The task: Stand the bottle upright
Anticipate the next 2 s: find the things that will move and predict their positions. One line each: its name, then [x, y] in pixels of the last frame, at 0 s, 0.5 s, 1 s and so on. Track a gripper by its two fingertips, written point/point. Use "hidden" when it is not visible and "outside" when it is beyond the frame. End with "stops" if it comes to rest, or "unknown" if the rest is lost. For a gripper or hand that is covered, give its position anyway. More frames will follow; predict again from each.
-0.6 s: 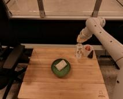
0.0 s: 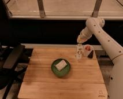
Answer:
clear plastic bottle: [79, 51] [80, 51] [78, 50] [78, 49] [77, 49]
robot's right gripper: [80, 43]/[79, 43] [80, 43]/[79, 43] [79, 43]/[78, 43] [78, 42]/[77, 42] [80, 43]/[74, 43]

